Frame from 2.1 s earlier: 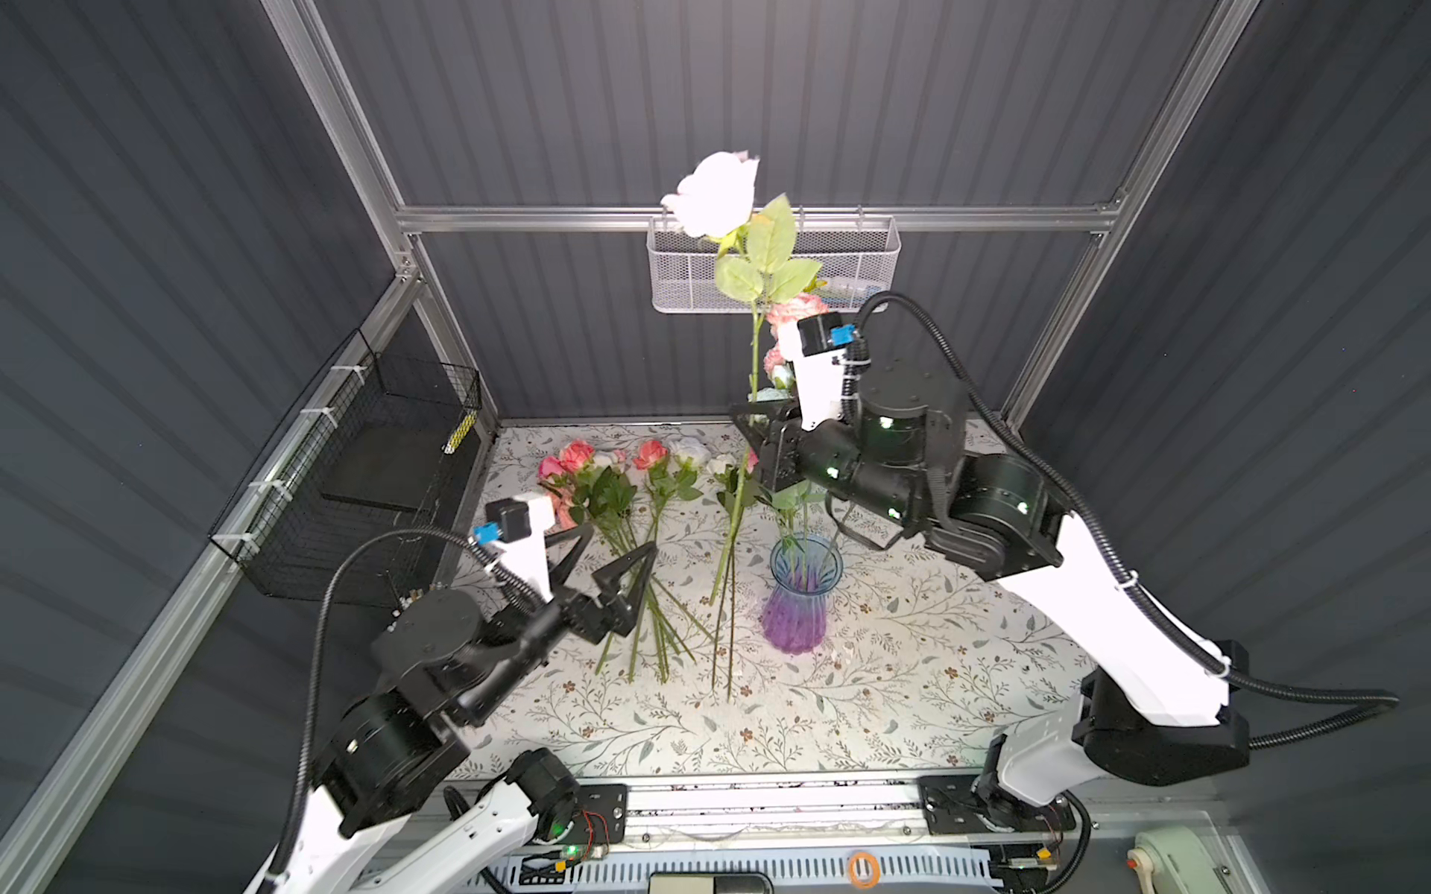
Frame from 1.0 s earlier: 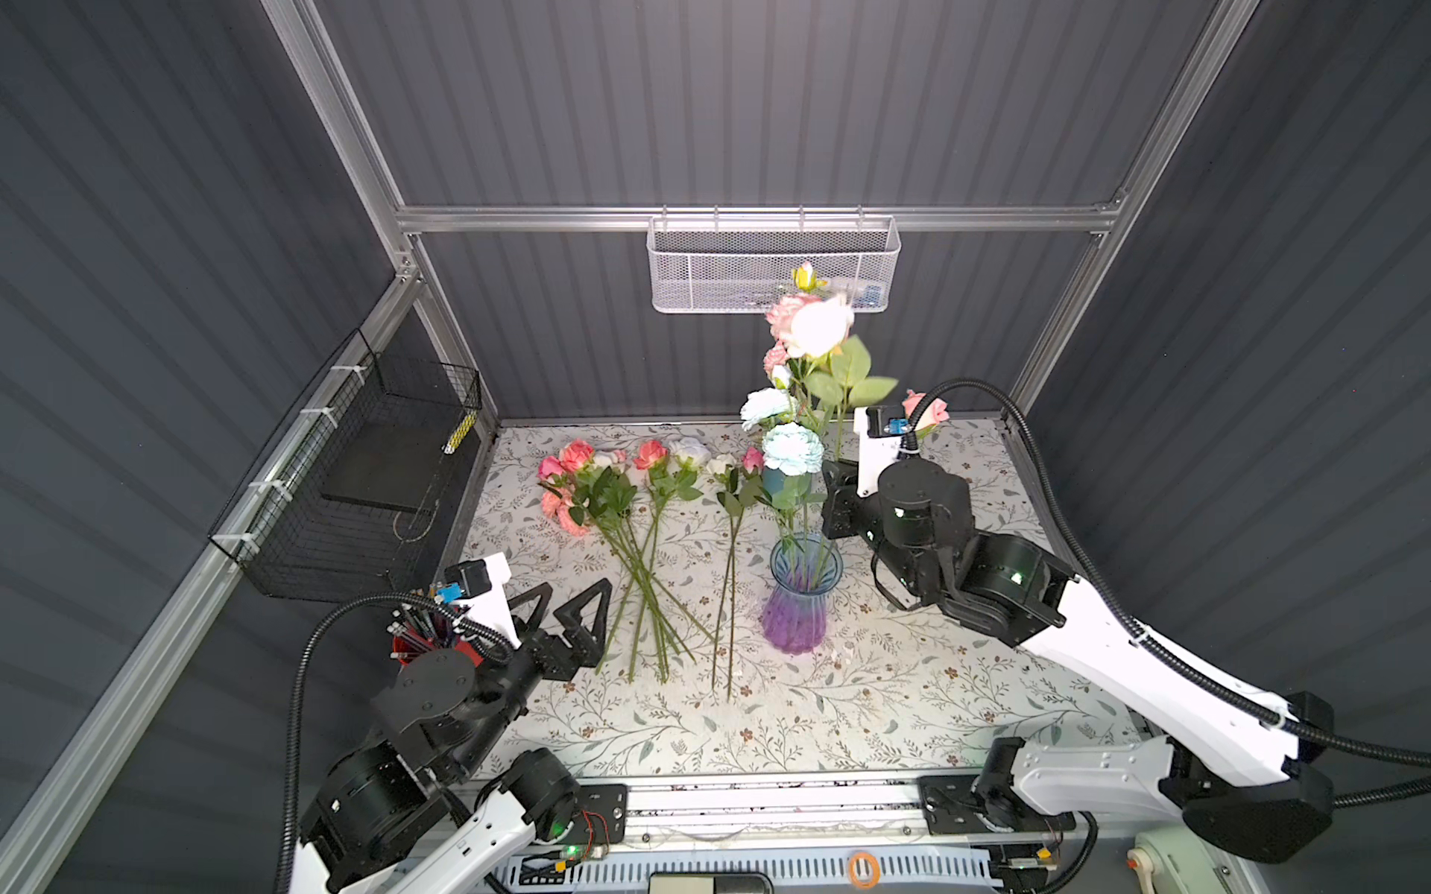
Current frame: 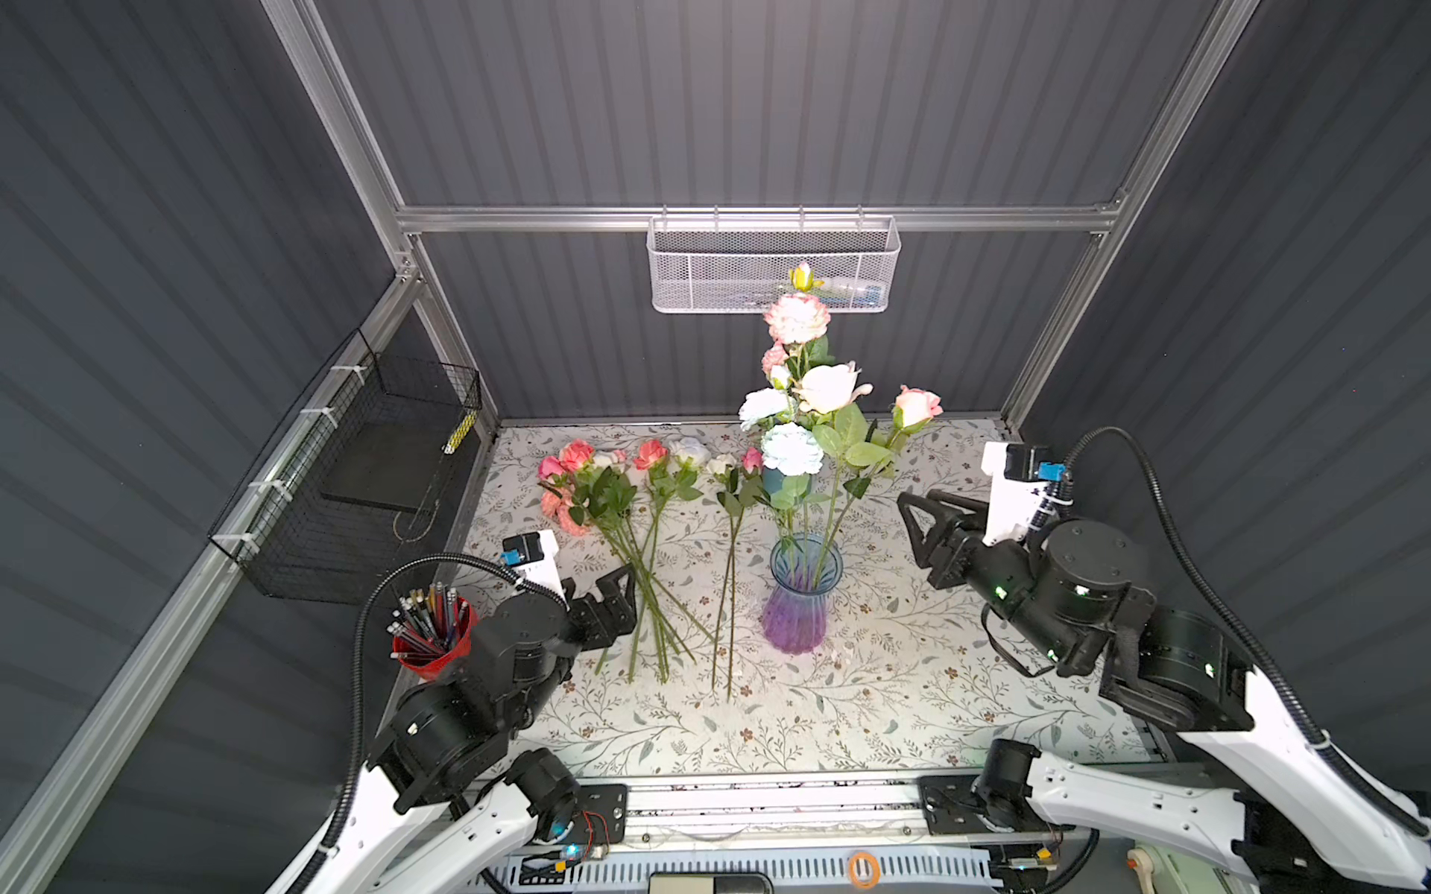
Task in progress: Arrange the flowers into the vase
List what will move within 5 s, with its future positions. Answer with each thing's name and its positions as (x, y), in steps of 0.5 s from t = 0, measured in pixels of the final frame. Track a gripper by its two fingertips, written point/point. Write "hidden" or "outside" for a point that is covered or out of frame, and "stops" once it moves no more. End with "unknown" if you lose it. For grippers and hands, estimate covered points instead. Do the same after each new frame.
large coral rose: (655, 536) (655, 536) (655, 536) (655, 536) (655, 536) (654, 536) (651, 536) (651, 536) (655, 531) (661, 488) (638, 437)
robot's left gripper: (577, 581)/(635, 569) (572, 588)/(638, 572) (609, 597)/(665, 588) (644, 570)/(664, 567) (653, 530)/(677, 530) (654, 547)/(670, 548) (649, 546)/(669, 548) (641, 553)/(662, 556) (655, 562)/(658, 562) (671, 502)/(674, 502) (655, 498)/(658, 498)
robot's right gripper: (900, 497)/(925, 495) (888, 578)/(916, 578) (921, 593)/(956, 599) (920, 579)/(931, 580) (915, 555)/(926, 558) (907, 557)/(919, 559) (905, 557)/(918, 560) (904, 557)/(920, 560) (904, 557)/(919, 560) (911, 557)/(924, 560) (916, 567)/(930, 569)

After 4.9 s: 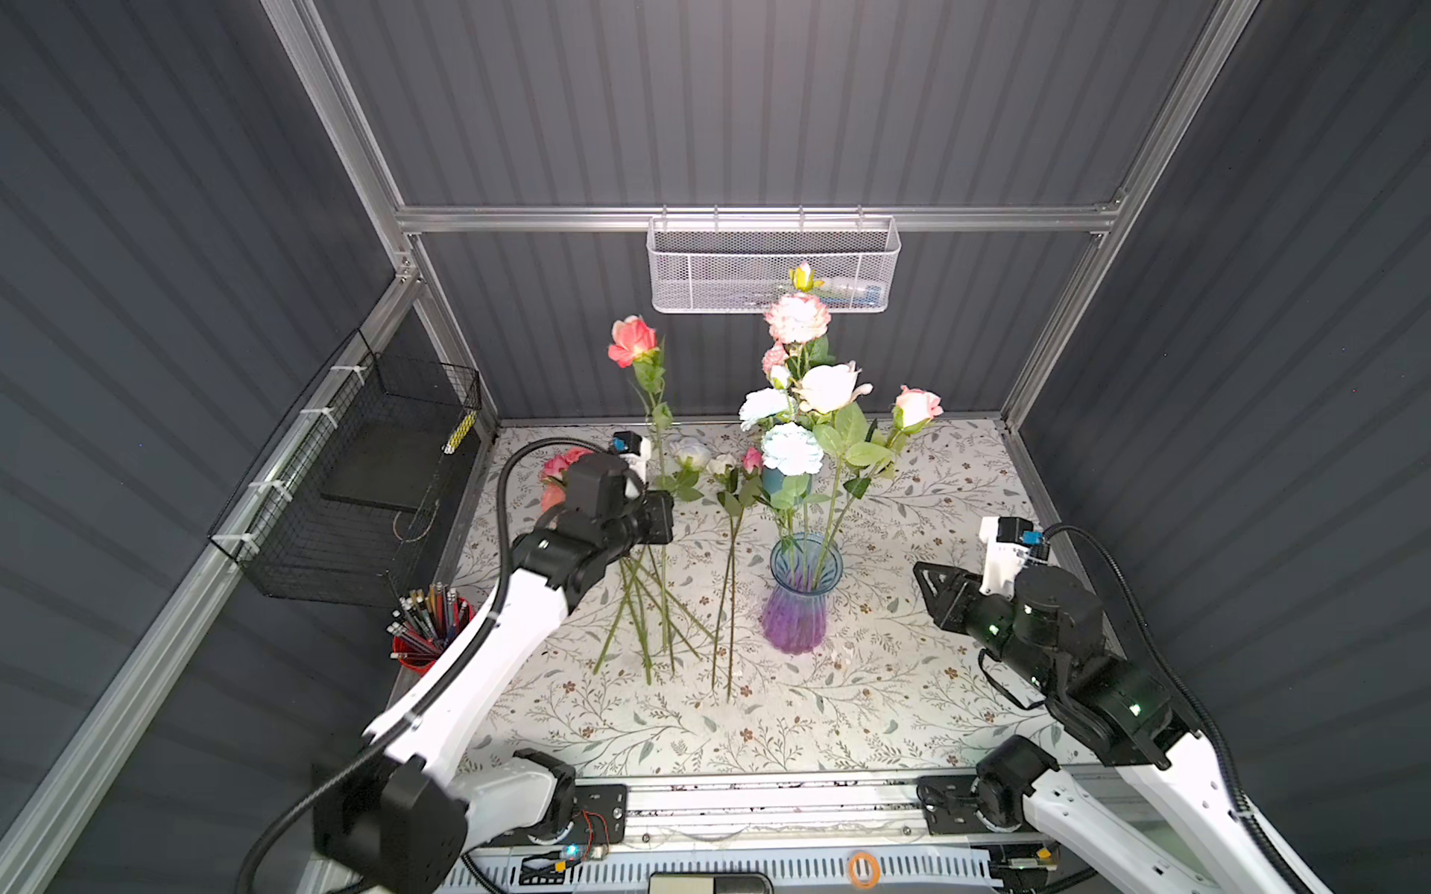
large coral rose: (657, 454) (559, 369) (765, 313) (824, 358) (821, 416) (850, 471) stops
pale pink rose: (646, 541) (646, 541) (646, 541) (646, 541) (646, 541) (646, 541) (646, 541) (646, 541) (646, 541) (656, 539) (664, 499)
robot's left gripper: (668, 500)/(671, 500) (620, 446)/(624, 446) (780, 421)/(784, 423) (824, 452)/(828, 454) (819, 503)/(824, 506) (802, 509)/(840, 530) (705, 523)/(761, 547) (625, 579)/(657, 574) (646, 566)/(669, 562) (656, 562)/(662, 561) (666, 534)/(668, 533)

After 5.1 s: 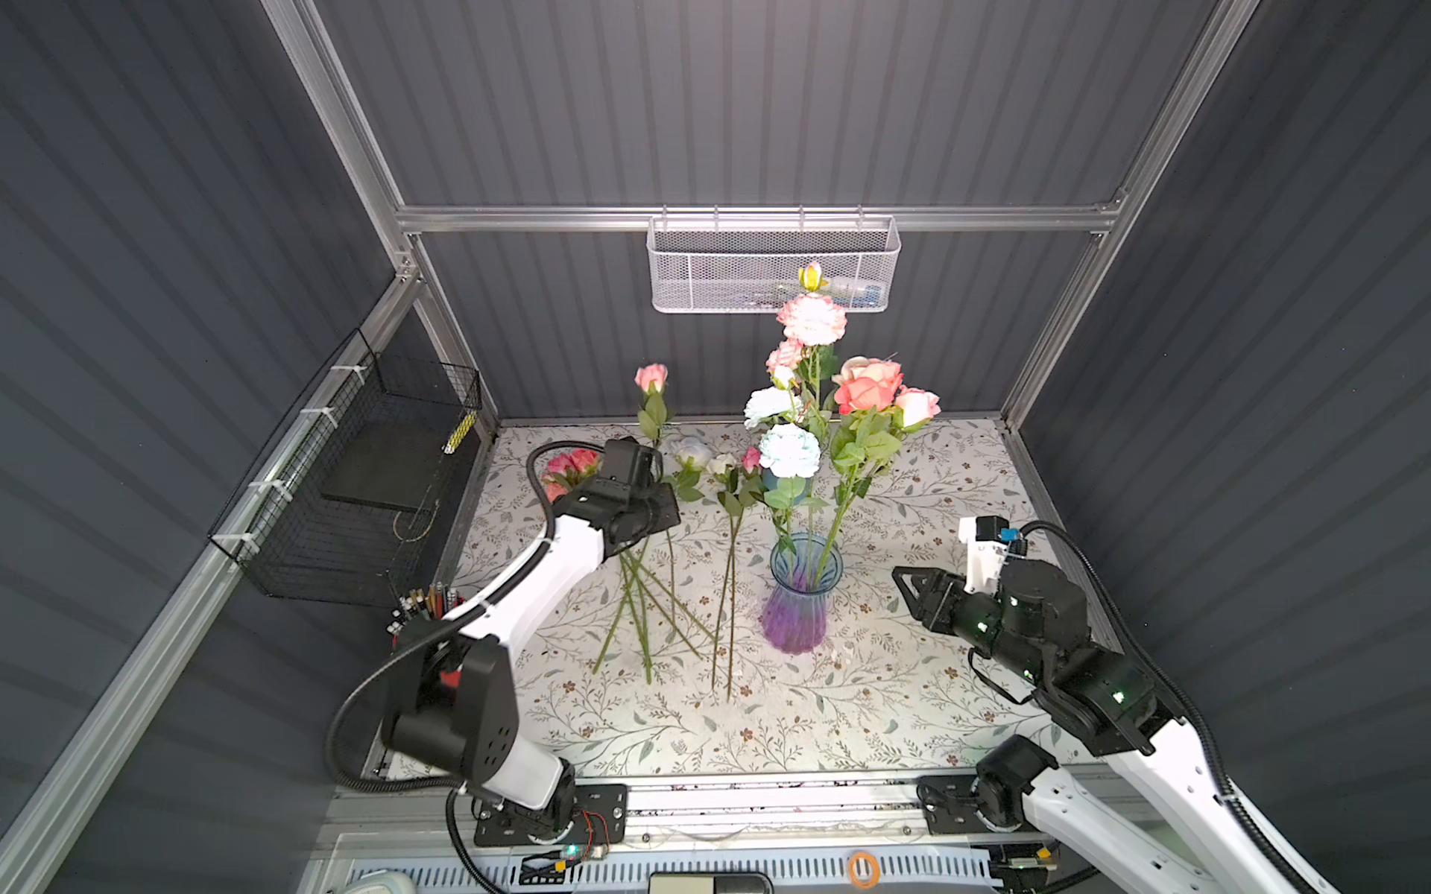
pale pink rose: (664, 485) (648, 416) (664, 372) (810, 352) (841, 355) (838, 434) (834, 472) stops
robot's left gripper: (665, 511)/(668, 510) (655, 497)/(658, 497) (660, 467)/(663, 468) (796, 472)/(799, 474) (828, 452)/(831, 454) (820, 489)/(830, 494) (793, 498)/(823, 514) (656, 552)/(701, 559) (627, 582)/(653, 578) (639, 576)/(655, 573) (641, 582)/(656, 578)
robot's right gripper: (894, 569)/(911, 573) (896, 563)/(910, 566) (897, 557)/(910, 560) (880, 529)/(897, 526) (897, 539)/(916, 537) (884, 550)/(905, 548) (882, 550)/(903, 548) (875, 576)/(896, 576) (868, 585)/(889, 586) stops

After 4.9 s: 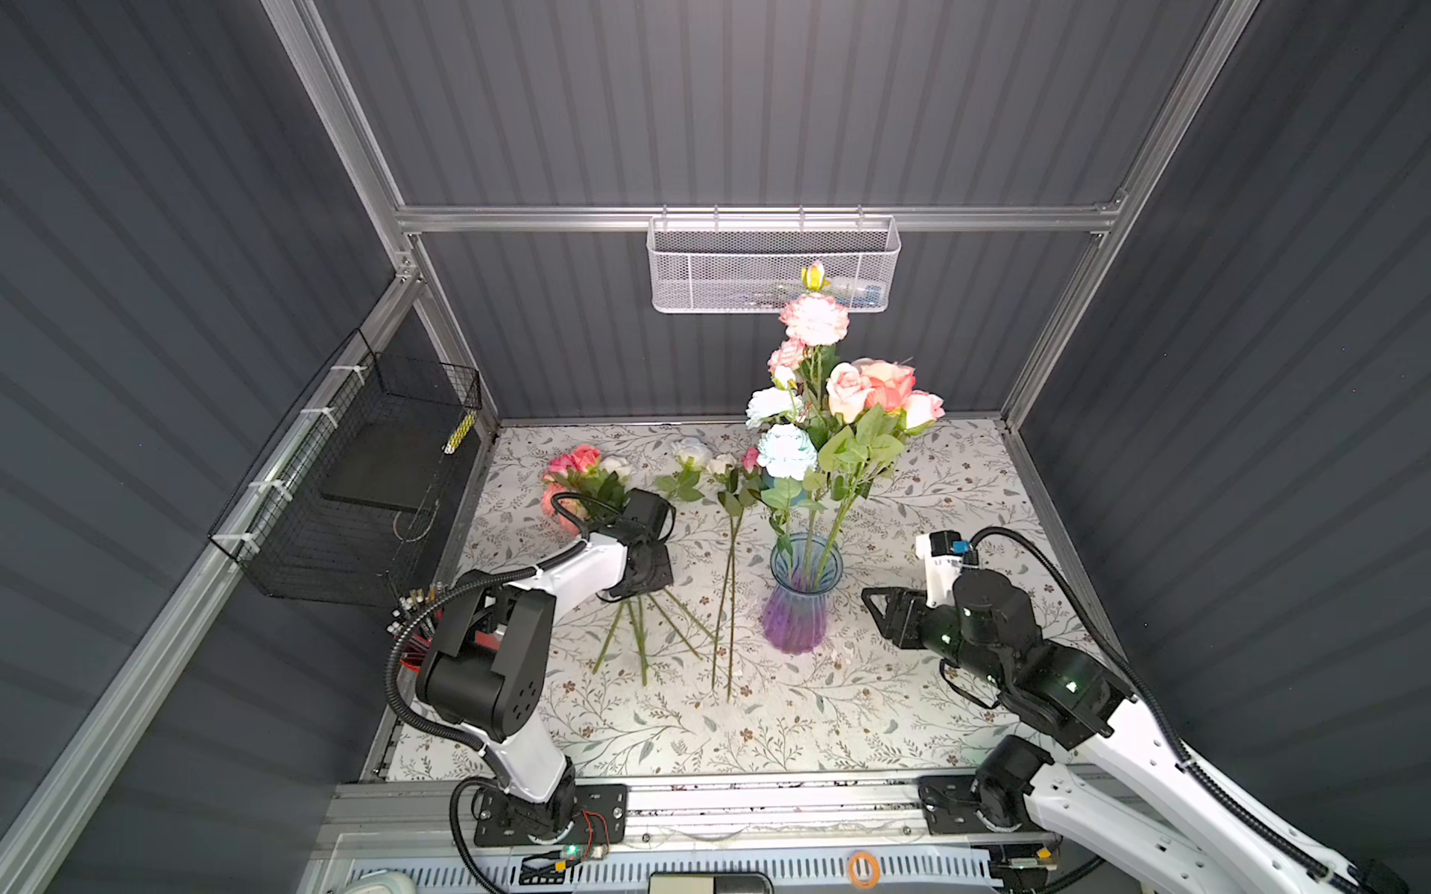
coral pink rose: (615, 543) (615, 543) (615, 543) (621, 510) (651, 437) (714, 380) (748, 363) (752, 358) (833, 331) (849, 348) (816, 422)
robot's left gripper: (641, 581)/(655, 578) (637, 578)/(653, 574) (638, 596)/(644, 595) (645, 569)/(649, 569) (641, 525)/(644, 525) (690, 495)/(694, 497) (733, 512)/(737, 514) (727, 509)/(732, 512) (627, 533)/(685, 556) (569, 594)/(621, 602) (589, 596)/(640, 604)
robot's right gripper: (863, 589)/(884, 590) (857, 587)/(877, 588) (856, 588)/(876, 588) (855, 587)/(875, 587) (859, 563)/(878, 562) (837, 494)/(861, 485) (740, 429)/(767, 417) (733, 420)/(735, 420) (765, 412)/(767, 411) (855, 405)/(858, 404) (794, 488)/(799, 486)

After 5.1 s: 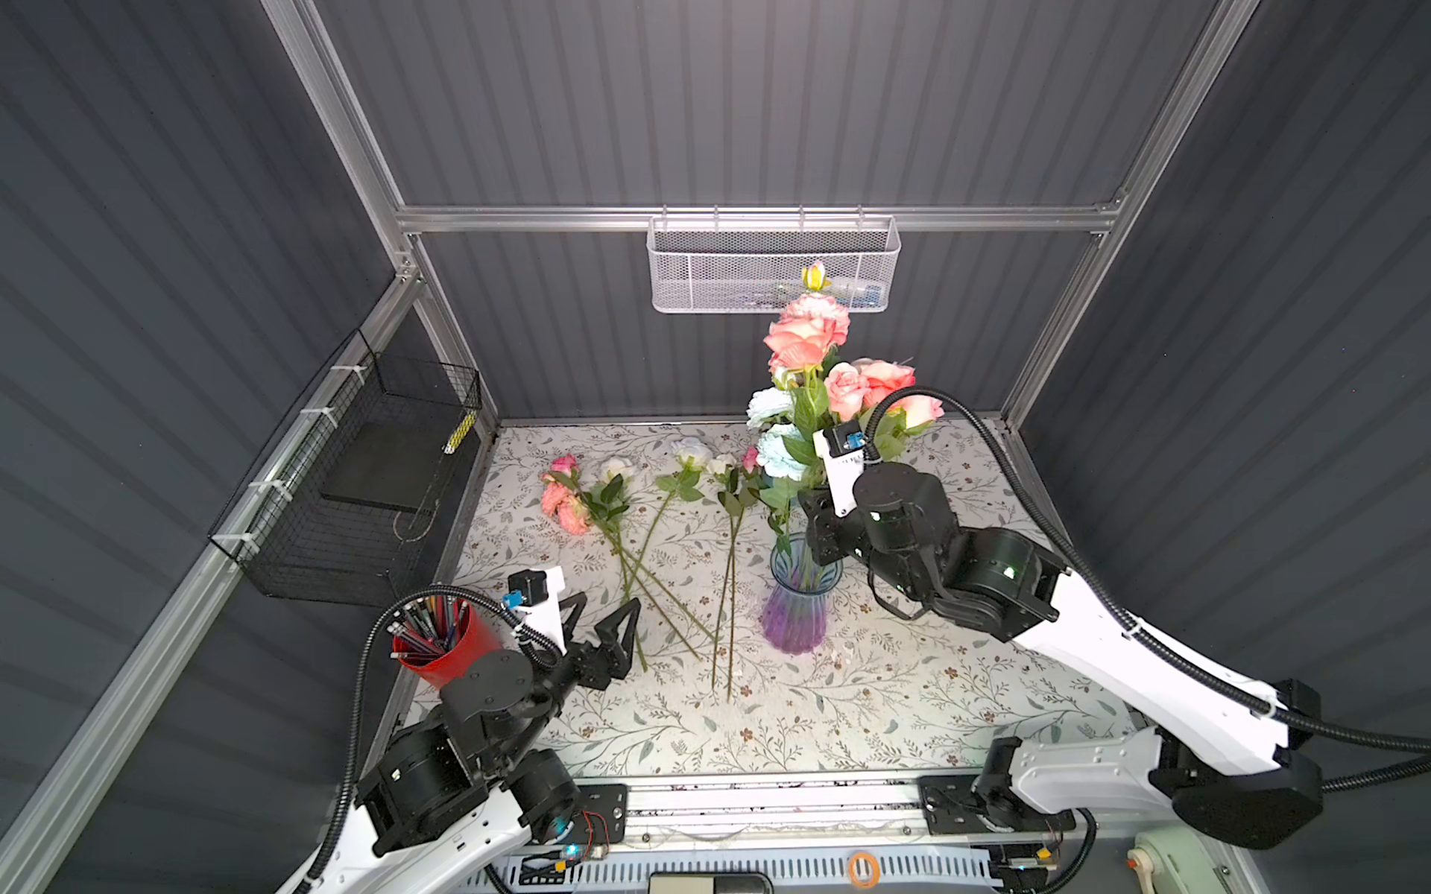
white rose: (843, 465) (843, 465) (843, 465) (843, 465) (843, 465) (841, 464) (835, 462) (830, 460) (854, 449) (906, 412) (915, 367)
large coral rose: (859, 469) (861, 469) (861, 469) (861, 469) (861, 469) (860, 468) (856, 466) (852, 465) (879, 454) (930, 417) (936, 376)
pale pink rose: (832, 474) (834, 474) (834, 474) (834, 474) (834, 474) (833, 473) (830, 471) (827, 469) (852, 458) (903, 416) (912, 371)
coral pink rose: (809, 438) (818, 481) (818, 481) (818, 481) (818, 481) (817, 481) (814, 481) (809, 481) (834, 469) (885, 425) (894, 380)
pink peony spray with yellow bud: (809, 409) (809, 409) (809, 409) (809, 409) (809, 409) (809, 409) (803, 410) (791, 411) (823, 400) (888, 359) (901, 318)
light blue flower spray: (785, 481) (785, 481) (785, 481) (785, 481) (785, 481) (785, 481) (781, 482) (776, 485) (805, 472) (859, 425) (871, 378)
pink-tipped cream rose: (870, 485) (870, 485) (870, 485) (870, 485) (870, 485) (868, 483) (863, 479) (859, 476) (888, 467) (940, 434) (945, 389)
blue-purple glass vase: (798, 597) (798, 597) (798, 597) (798, 597) (798, 597) (798, 597) (798, 597) (798, 597) (825, 583) (862, 533) (865, 483)
robot's left gripper: (589, 596)/(640, 603) (596, 593)/(647, 600) (598, 596)/(650, 602) (579, 601)/(639, 597) (551, 633)/(610, 615) (552, 639)/(607, 620) (551, 639)/(607, 620) (541, 643)/(594, 622) (542, 643)/(597, 622) (549, 637)/(605, 618) (565, 619)/(626, 605)
robot's right gripper: (798, 493)/(810, 489) (810, 497)/(834, 489) (921, 479)/(954, 473) (953, 537)/(989, 541) (861, 568)/(881, 573) (825, 560)/(844, 565) (822, 561)/(832, 564) (821, 559)/(825, 561) (847, 548)/(852, 549) (892, 497)/(897, 500) (898, 448)/(902, 451)

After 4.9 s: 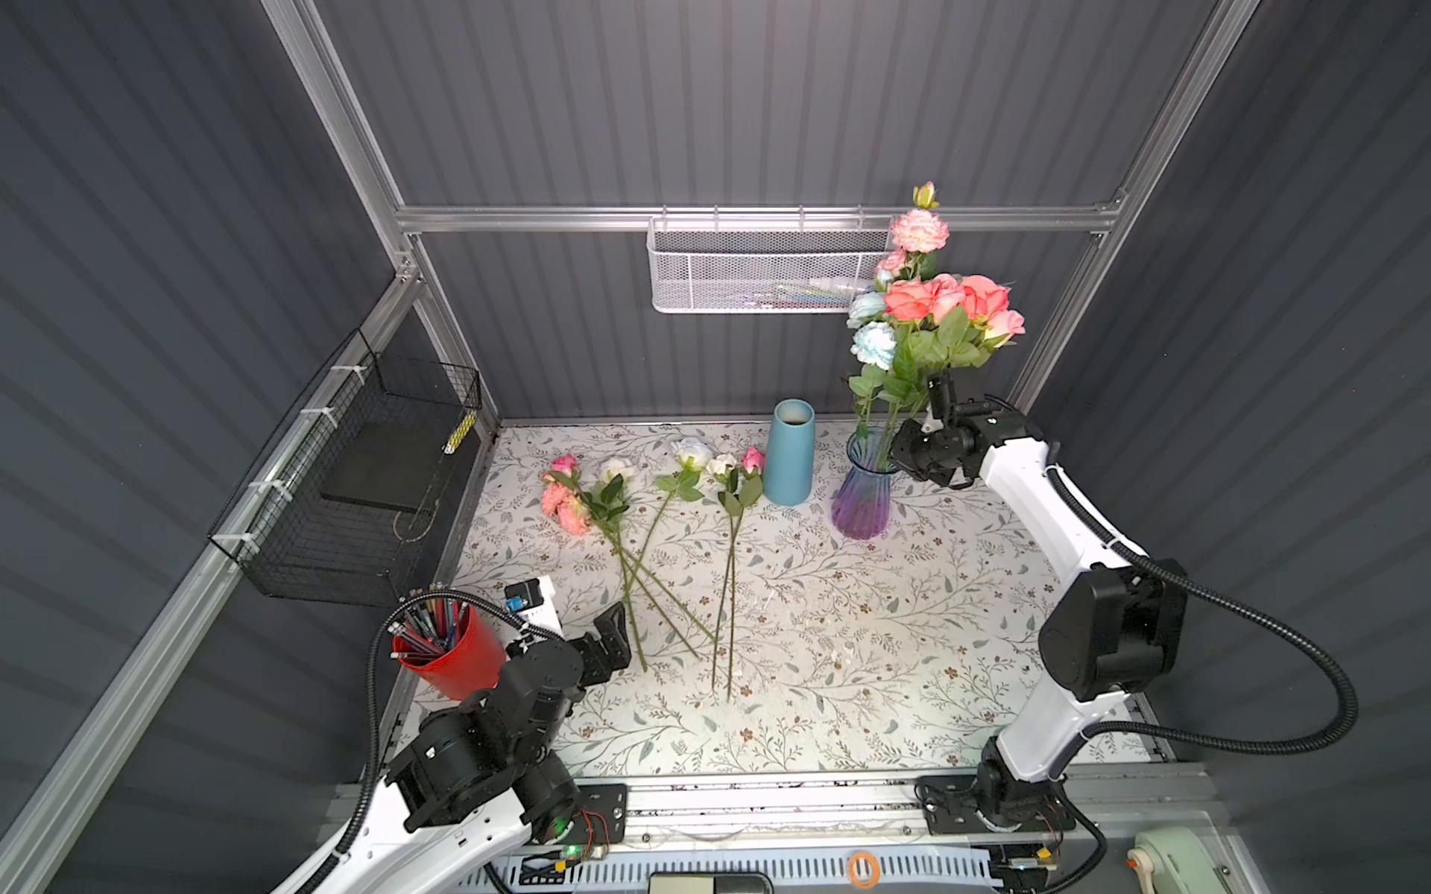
robot's left gripper: (563, 622)/(623, 607) (585, 604)/(649, 596) (584, 601)/(647, 594) (570, 607)/(634, 599) (559, 612)/(623, 604) (558, 611)/(623, 603) (566, 606)/(631, 598) stops
robot's right gripper: (896, 452)/(901, 455) (895, 439)/(900, 442) (901, 428)/(918, 438) (904, 434)/(925, 443) (813, 405)/(839, 411) (808, 399)/(832, 404) (800, 401)/(823, 405) (801, 403)/(821, 406) stops

